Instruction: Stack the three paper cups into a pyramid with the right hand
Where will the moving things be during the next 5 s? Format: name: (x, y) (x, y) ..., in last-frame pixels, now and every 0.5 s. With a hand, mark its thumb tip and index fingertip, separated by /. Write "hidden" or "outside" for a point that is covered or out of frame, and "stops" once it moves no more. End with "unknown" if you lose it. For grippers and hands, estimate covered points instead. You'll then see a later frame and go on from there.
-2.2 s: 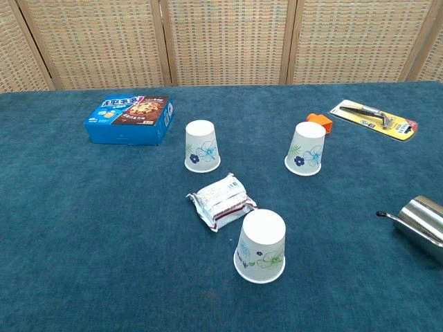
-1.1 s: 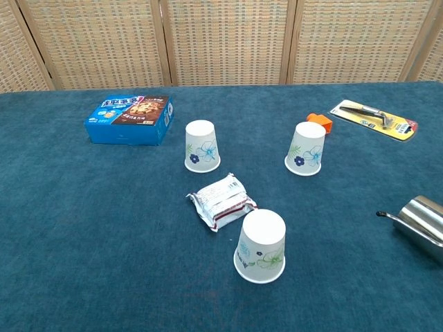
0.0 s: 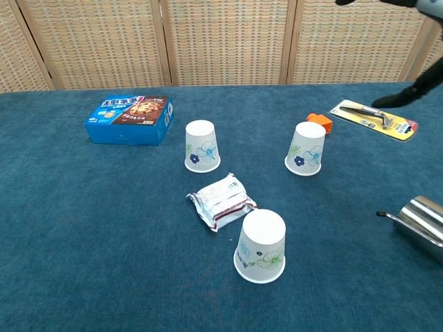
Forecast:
white paper cup with blue flowers: (201, 146) (201, 146) (201, 146) (201, 146) (201, 146) (201, 146) (201, 146) (202, 146) (204, 149) (200, 118) (260, 73)
silver robot hand with black fingers: (373, 104)/(337, 3) (273, 100)/(240, 31) (234, 117)/(205, 65) (219, 135)/(192, 90) (206, 148)/(180, 108) (203, 152)/(180, 116) (202, 153)/(181, 120) (206, 150)/(189, 122) (207, 152)/(194, 127) (205, 121)/(190, 94) (266, 76)/(251, 45)

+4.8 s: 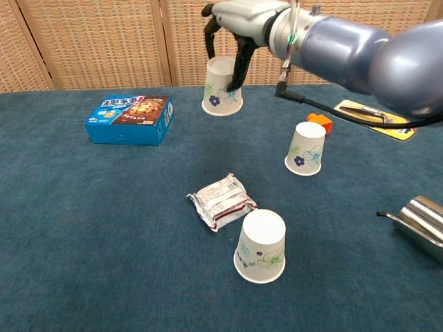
white paper cup with blue flowers: (223, 86) (316, 53) (380, 85) (375, 111) (362, 137) (346, 145) (342, 148) stops
silver robot hand with black fingers: (228, 90)/(212, 59) (323, 55)/(310, 22) (388, 88)/(374, 56) (384, 114)/(370, 83) (369, 140)/(356, 111) (353, 147)/(340, 119) (350, 150)/(328, 107) (368, 136)/(339, 83) (419, 124)/(376, 55) (442, 176)/(390, 110) (405, 225)/(351, 160)

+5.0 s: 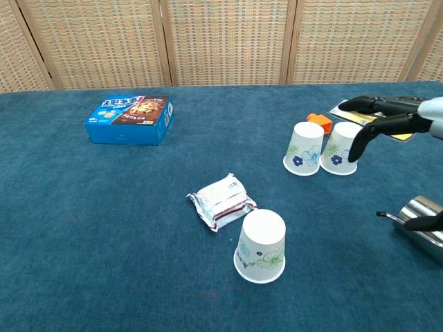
white paper cup with green flower: (261, 247) (261, 247) (261, 247) (261, 247) (261, 247) (262, 248) (265, 243) (278, 180) (303, 117) (324, 105) (338, 100)
silver robot hand with black fingers: (405, 225)/(351, 160) (353, 246)/(303, 182) (319, 248)/(274, 189) (295, 255)/(251, 198) (283, 259)/(242, 204) (278, 259)/(242, 208) (278, 253)/(255, 212) (290, 188)/(270, 149) (312, 121)/(297, 86) (331, 107)/(321, 77) (343, 100)/(336, 72)

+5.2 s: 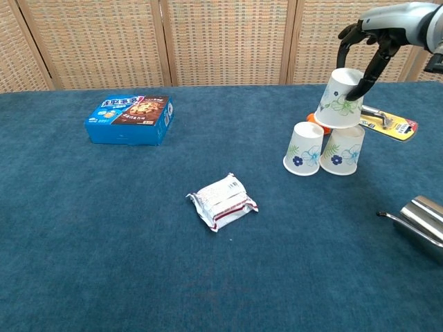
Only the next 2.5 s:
white paper cup with green flower: (341, 99) (340, 105) (342, 109) stops
silver robot hand with black fingers: (347, 98)/(341, 71) (347, 104)/(340, 77) (351, 107)/(338, 73) (377, 99)/(354, 47) (410, 91)/(384, 24) outside

